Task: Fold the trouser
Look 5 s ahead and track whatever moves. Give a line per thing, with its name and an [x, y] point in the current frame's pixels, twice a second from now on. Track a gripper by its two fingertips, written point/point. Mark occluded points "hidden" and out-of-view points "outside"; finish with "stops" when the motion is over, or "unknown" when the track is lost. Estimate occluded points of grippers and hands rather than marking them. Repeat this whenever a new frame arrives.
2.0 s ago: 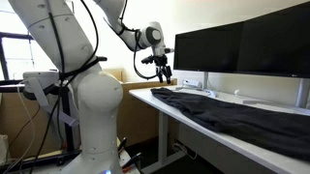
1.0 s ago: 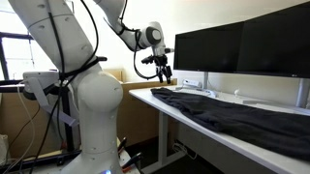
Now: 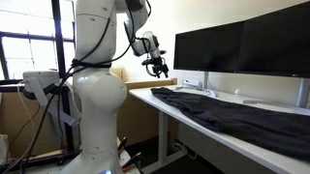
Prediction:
gripper: [167, 78]/[160, 78] [167, 82]/[161, 82] [166, 80]/[161, 81] [162, 81]/[158, 83] [160, 84]/[156, 86] [159, 87]/[155, 88] [160, 89]/[156, 90] [159, 91]/[157, 92] [158, 92]/[158, 92] [160, 89]/[160, 89] [165, 77]/[165, 77]

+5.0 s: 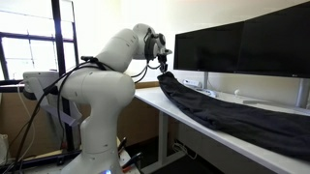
black trousers: [240, 117] [237, 115] [232, 113] [229, 109] [227, 107] [227, 103] [227, 98] [227, 95] [228, 95] [231, 95] [234, 94]
gripper: [165, 77]/[165, 77] [166, 69]/[165, 69] [163, 65]/[162, 65] [171, 53]/[171, 54] [180, 45]/[180, 45] [185, 36]/[185, 37] [188, 21]/[188, 22] [194, 12]/[193, 13] [206, 13]/[205, 14] [222, 7]/[221, 8] [236, 3]/[235, 4]

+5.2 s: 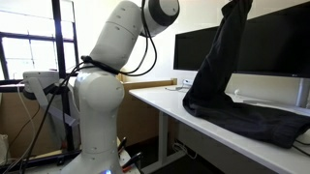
black trousers: [235, 93] [232, 89] [229, 86] [229, 85] [232, 88] [237, 93] [244, 93] [251, 90] [256, 95] [259, 100] [261, 104]
gripper: [240, 2]/[239, 3] outside outside outside outside [243, 6]/[242, 7] [261, 12]/[259, 12] [273, 7]/[271, 8] [292, 15]/[289, 16] [301, 31]/[298, 32] [303, 44]/[300, 44]

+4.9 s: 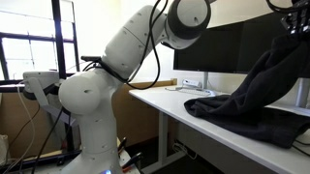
black trousers: [260, 103] [262, 106] [263, 108] [266, 110] [266, 111] [264, 118] [263, 121] stops
gripper: [302, 41]/[299, 42] [308, 50]/[305, 51] outside outside outside outside outside outside/[297, 58] [292, 53]/[270, 59] [264, 49]/[249, 54] [241, 45]/[229, 49]

